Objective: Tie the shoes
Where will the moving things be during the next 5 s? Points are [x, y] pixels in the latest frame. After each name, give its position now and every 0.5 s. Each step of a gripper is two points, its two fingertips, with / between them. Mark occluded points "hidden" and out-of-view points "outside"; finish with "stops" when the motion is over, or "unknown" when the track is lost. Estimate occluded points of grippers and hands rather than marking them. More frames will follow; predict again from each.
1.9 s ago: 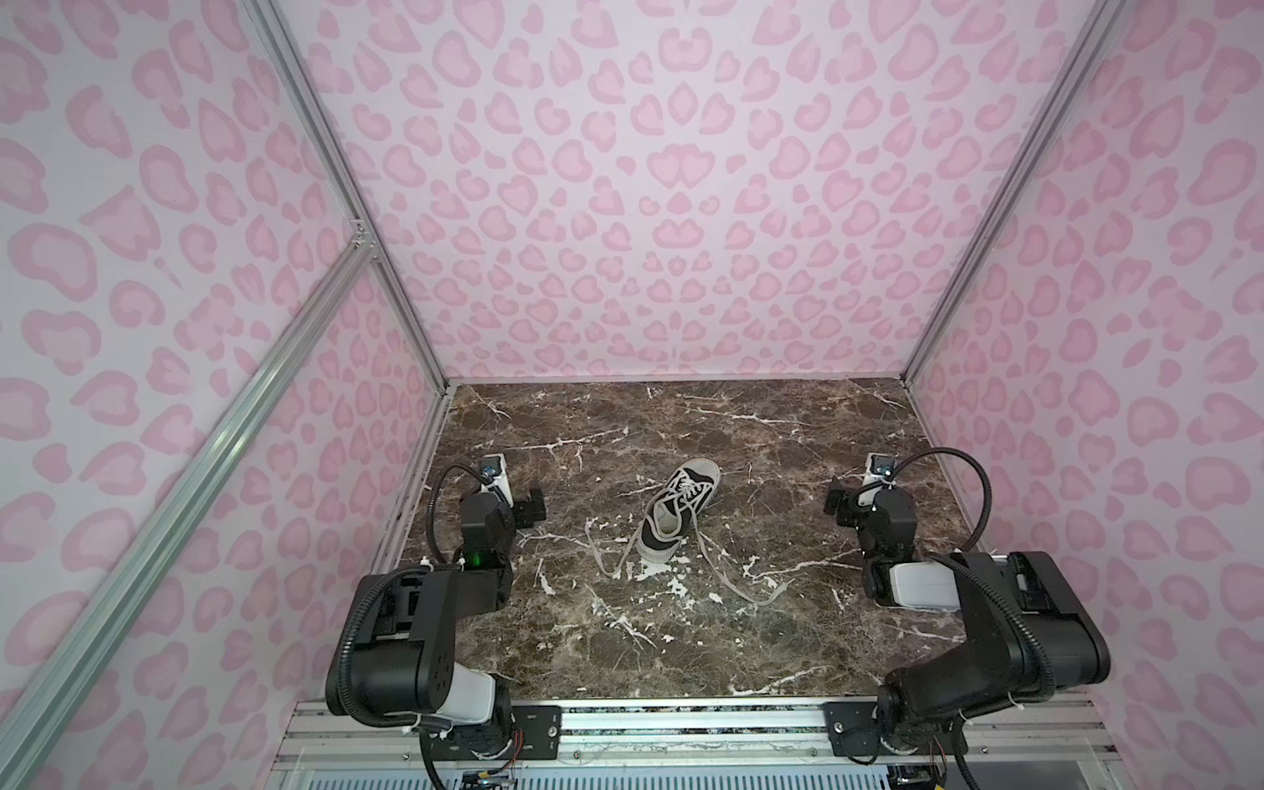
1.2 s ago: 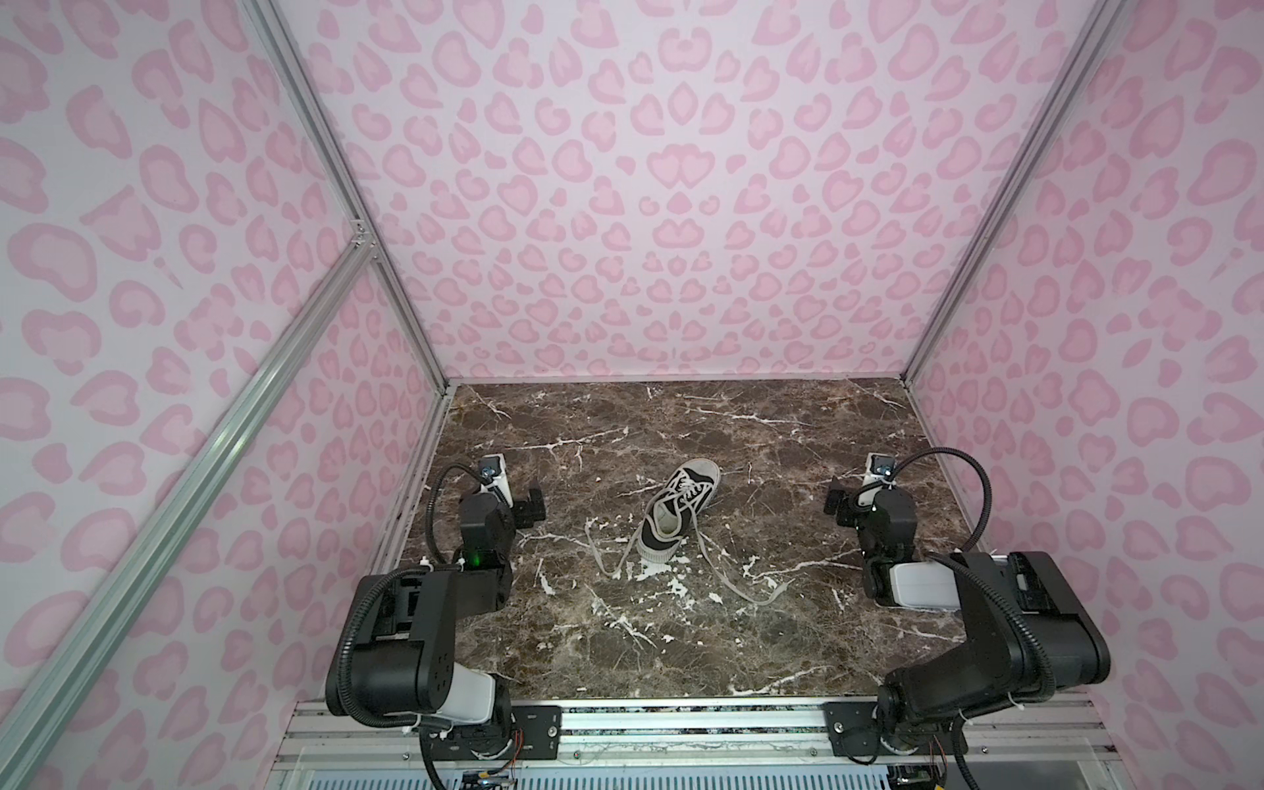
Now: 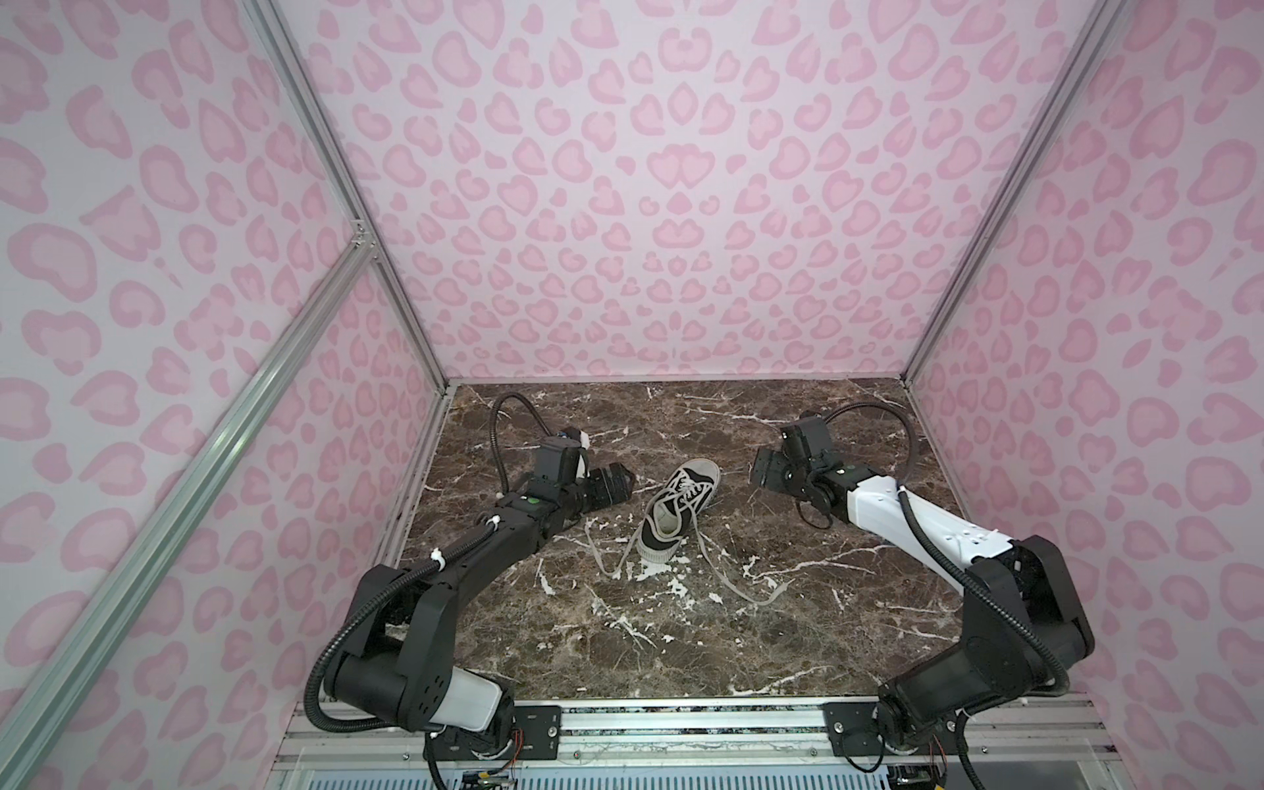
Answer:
white shoelace: [731, 573] [731, 573] [733, 574] [735, 575] [735, 575] [735, 575] [735, 575] [735, 575] [735, 573] [739, 565] [748, 554]
robot's left gripper: [594, 489]/[632, 476] [643, 512]/[676, 498] [664, 532]/[697, 518] [660, 526]/[695, 512] [604, 523]/[642, 505] [572, 545]/[610, 533] [572, 548]/[609, 537] [571, 554]/[608, 543] [571, 555]/[607, 544] [573, 559]/[608, 549] [587, 561]/[611, 554]
robot's right gripper: [756, 465]/[802, 478] [731, 483]/[771, 500] [718, 486]/[754, 506] [695, 470]/[728, 490] [675, 465]/[706, 483] [751, 503]/[797, 520] [787, 588]/[815, 595] [774, 594]/[791, 599] [777, 598]/[782, 599] [791, 580]/[791, 580] [806, 555]/[807, 556]

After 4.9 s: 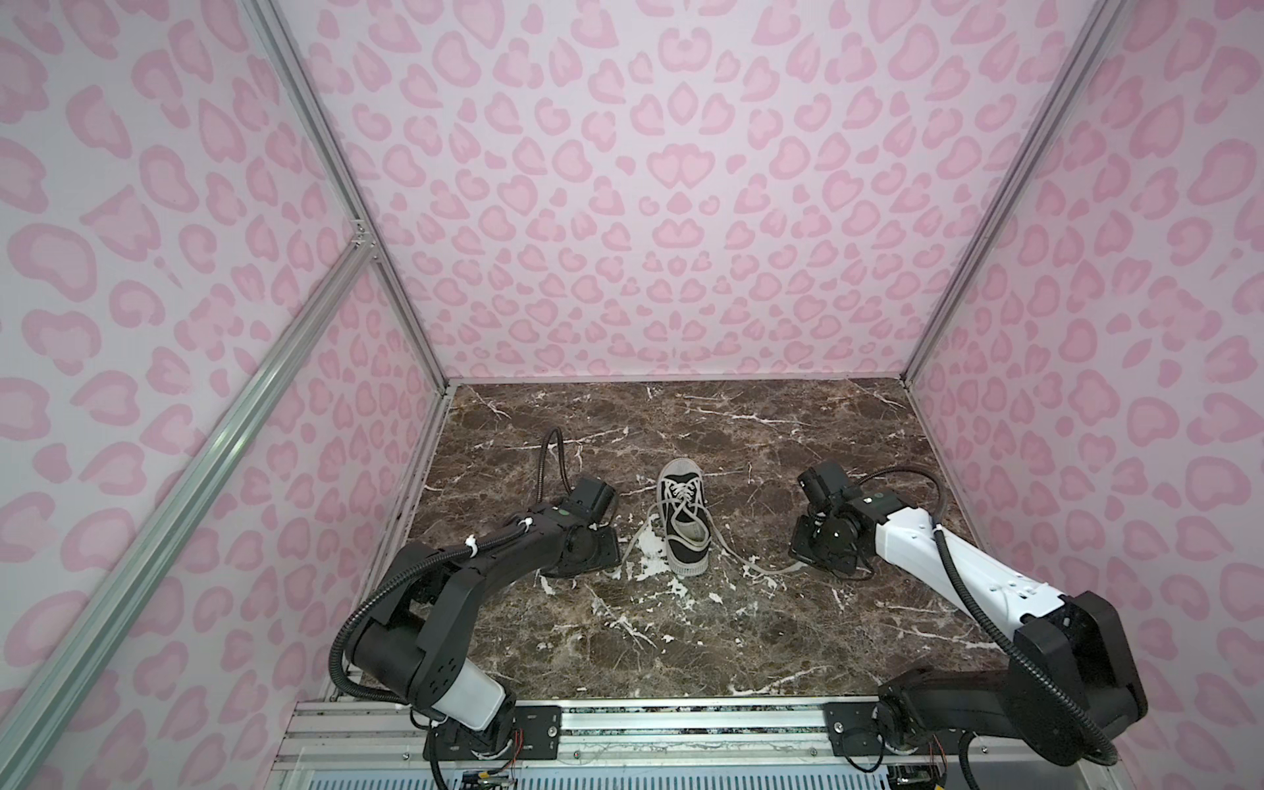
white shoelace: [747, 557] [754, 541] [762, 519] [705, 474] [630, 478] [615, 488] stops
white shoelace: [626, 555] [626, 555] [622, 553] [622, 556] [622, 559] [622, 559] [634, 525] [682, 474] [722, 474] [744, 495] [746, 499]
robot's left gripper: [585, 563]/[614, 555] [596, 554]/[597, 554] [580, 555]/[580, 555] [584, 564]/[585, 564] [583, 567]/[584, 567] [584, 568]/[584, 568] [590, 497]/[590, 497] [685, 375]/[685, 375] [785, 432]/[785, 432] [818, 485]/[820, 485] [807, 492]/[845, 500]
robot's right gripper: [805, 558]/[806, 558] [824, 541]/[825, 541] [833, 503]/[833, 503] [691, 417]/[691, 418] [595, 431]/[595, 431] [580, 440]/[599, 444] [695, 418]/[714, 426] [824, 476]/[844, 491] [875, 502]/[895, 520] stops

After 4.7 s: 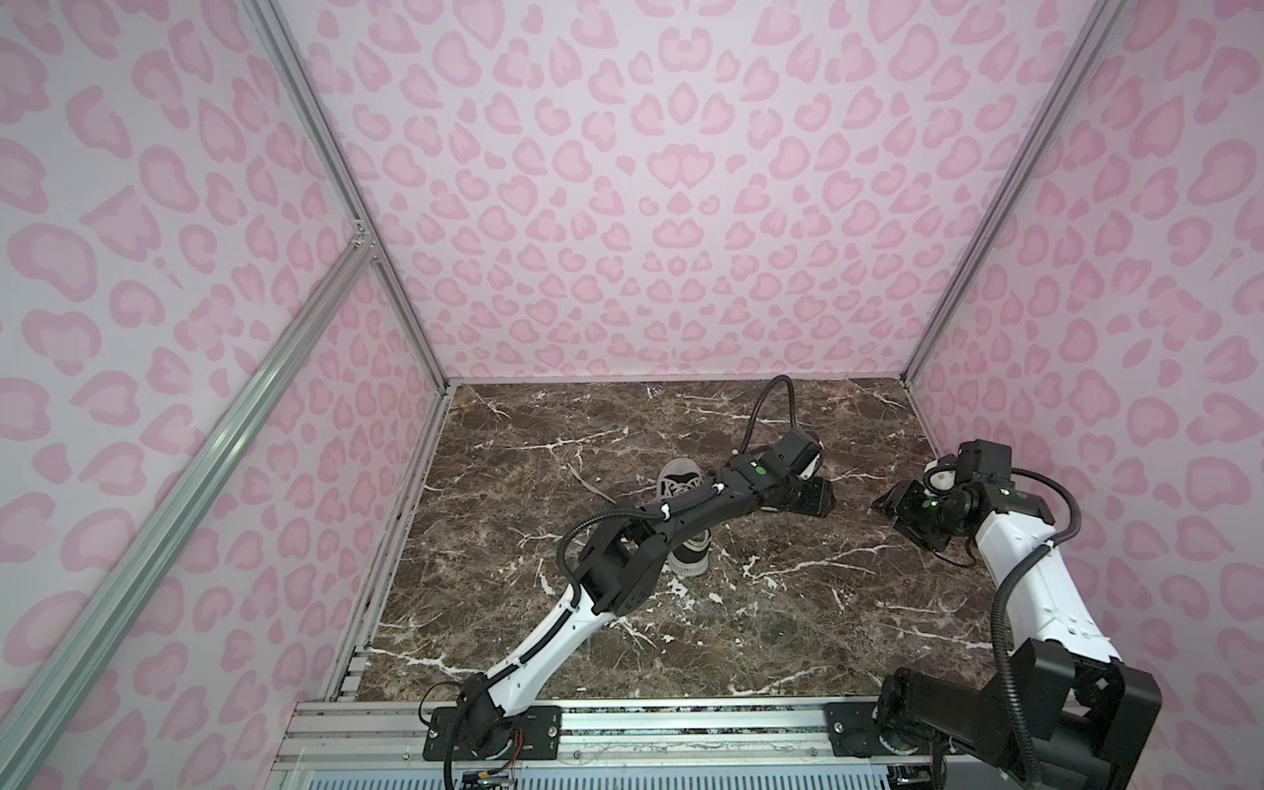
robot's left gripper: [815, 496]/[840, 499] [818, 479]/[857, 490] [804, 472]/[844, 484] [753, 462]/[792, 474] [807, 476]/[844, 494] [751, 473]/[789, 486] [650, 484]/[690, 489] [633, 492]/[673, 495] stops
robot's right gripper: [873, 506]/[894, 524] [879, 511]/[903, 530] [883, 508]/[907, 528] [864, 507]/[888, 524] [877, 502]/[901, 521] [844, 493]/[868, 505] [748, 474]/[772, 482] [720, 468]/[745, 476] [743, 462]/[767, 473] [811, 489]/[836, 505] [798, 505]/[824, 512]

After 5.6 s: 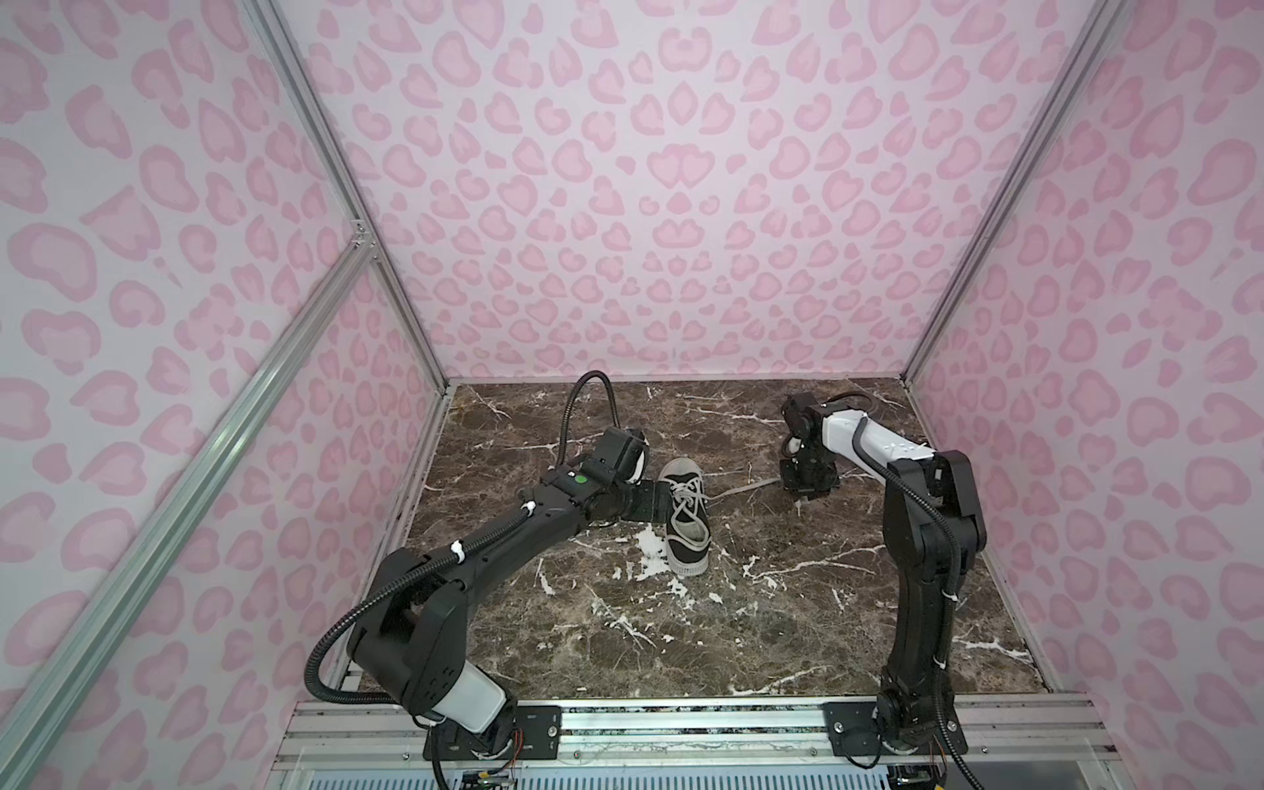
white shoelace: [747, 488] [745, 488] [745, 488] [732, 491] [715, 495] [705, 498] stops
robot's left gripper: [632, 500]/[671, 502] [632, 500]/[671, 502] [632, 500]/[671, 502] [638, 502]/[676, 502] [646, 503]/[682, 502] [656, 503]/[688, 501] [664, 507]/[693, 504] [668, 507]/[697, 505] [669, 507]/[697, 505] [673, 507]/[698, 504] [681, 508]/[699, 505]
robot's right gripper: [796, 499]/[809, 498] [794, 505]/[800, 505] [794, 506]/[794, 506] [758, 493]/[759, 493] [720, 488]/[721, 488] [704, 470]/[704, 470] [701, 484]/[701, 485] [699, 490]/[699, 490] stops

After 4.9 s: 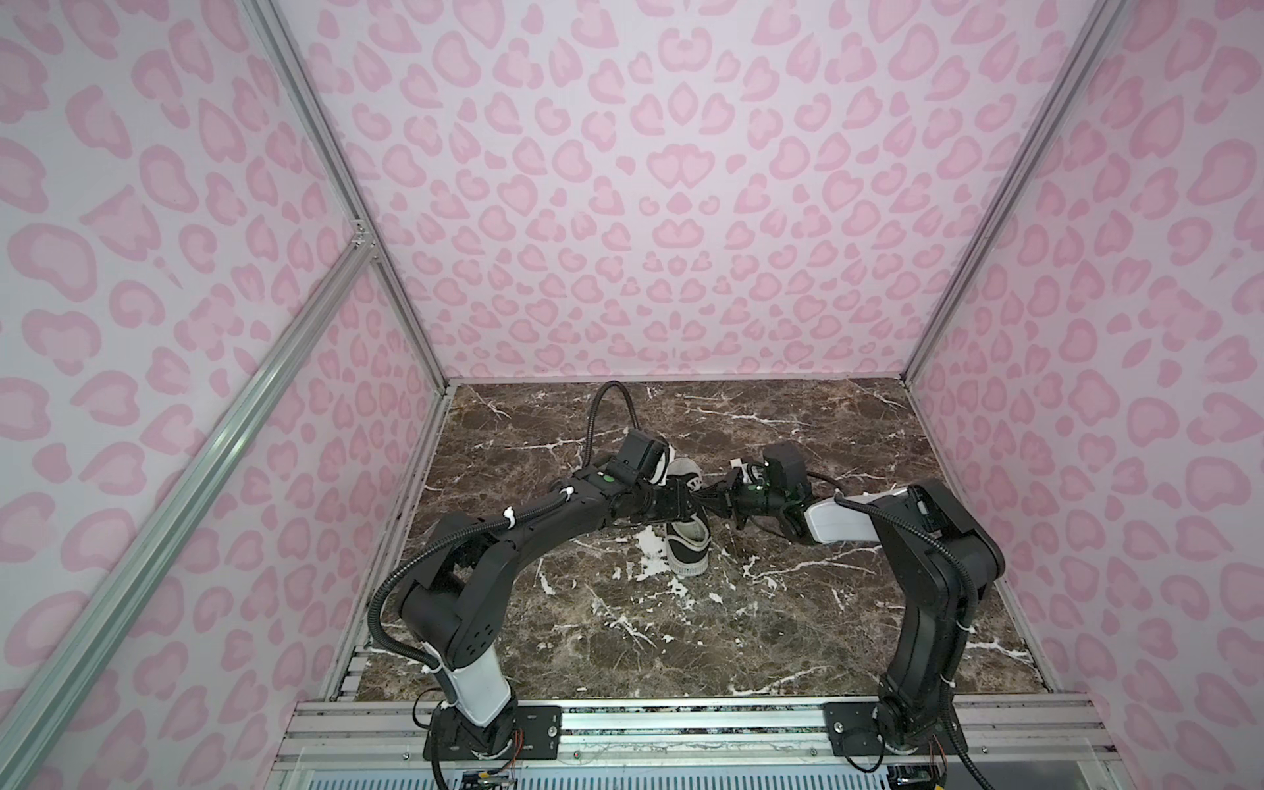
robot's left gripper: [678, 509]/[698, 507] [685, 505]/[700, 503] [690, 502]/[697, 501] [691, 504]/[691, 504] [685, 506]/[685, 506] [685, 462]/[685, 462] [698, 438]/[698, 438] [693, 446]/[693, 446] [677, 447]/[696, 443] [605, 475]/[631, 466] [606, 486]/[628, 482]
robot's right gripper: [691, 495]/[691, 496] [690, 496]/[690, 497] [689, 495]/[689, 495] [689, 494]/[690, 496] [699, 486]/[701, 497] [720, 476]/[731, 482] [699, 475]/[715, 468] [685, 457]/[689, 455] [687, 458]/[688, 458] [695, 466]/[696, 466] [696, 466]/[696, 465]

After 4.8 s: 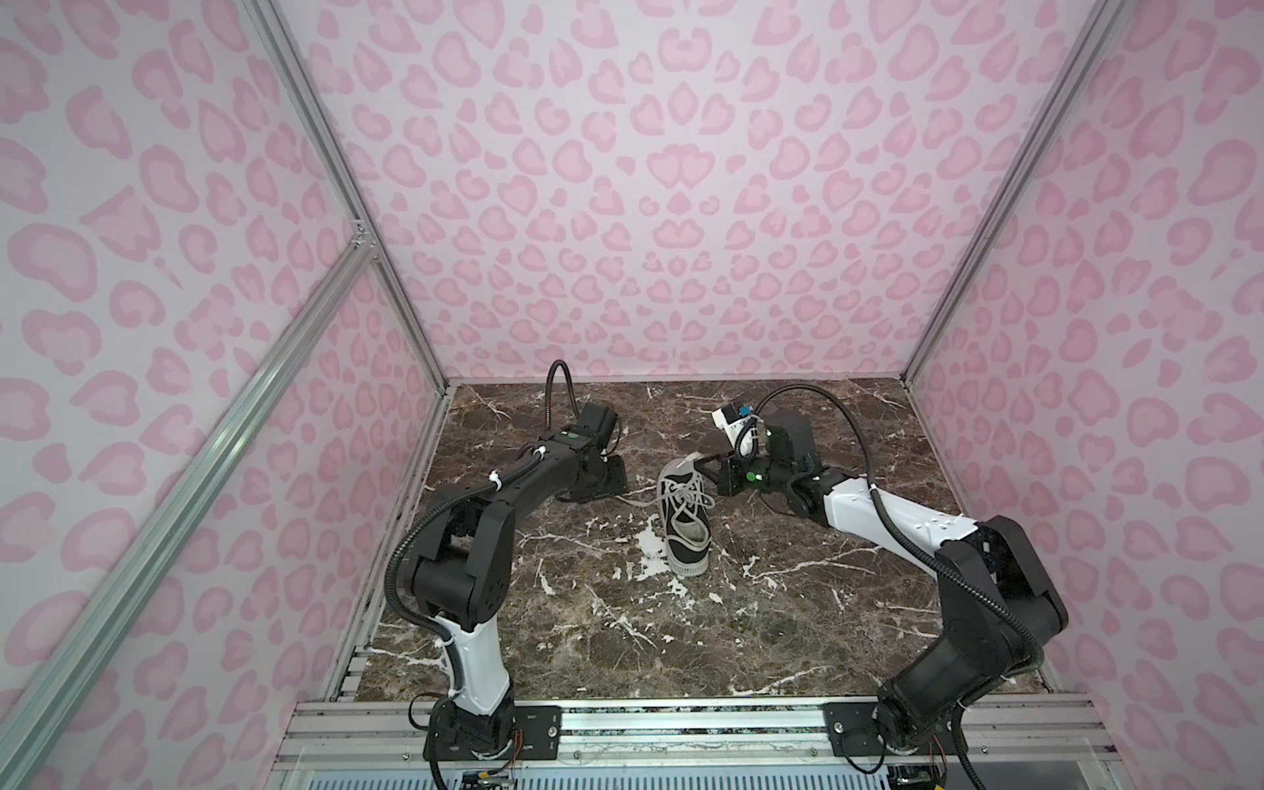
white shoelace: [695, 484] [695, 484] [699, 480] [727, 477] [764, 482] [779, 493] [779, 503] [771, 511] [745, 504] [714, 489] [684, 475]
robot's left gripper: [600, 491]/[624, 485] [607, 493]/[626, 490] [619, 487]/[619, 487] [576, 480]/[576, 480] [567, 486]/[567, 486] [564, 489]/[564, 489] [564, 506]/[564, 506] [566, 496]/[566, 496] [574, 494]/[574, 494] [580, 503]/[580, 503] [588, 521]/[588, 521]
robot's right gripper: [695, 465]/[695, 465] [698, 465]/[698, 464] [702, 469]/[702, 469] [754, 449]/[754, 449] [830, 467]/[831, 467] [865, 486]/[866, 486] [857, 504]/[858, 504] [847, 502]/[847, 502] [777, 458]/[778, 459] [695, 445]/[696, 445] [647, 427]/[648, 427]

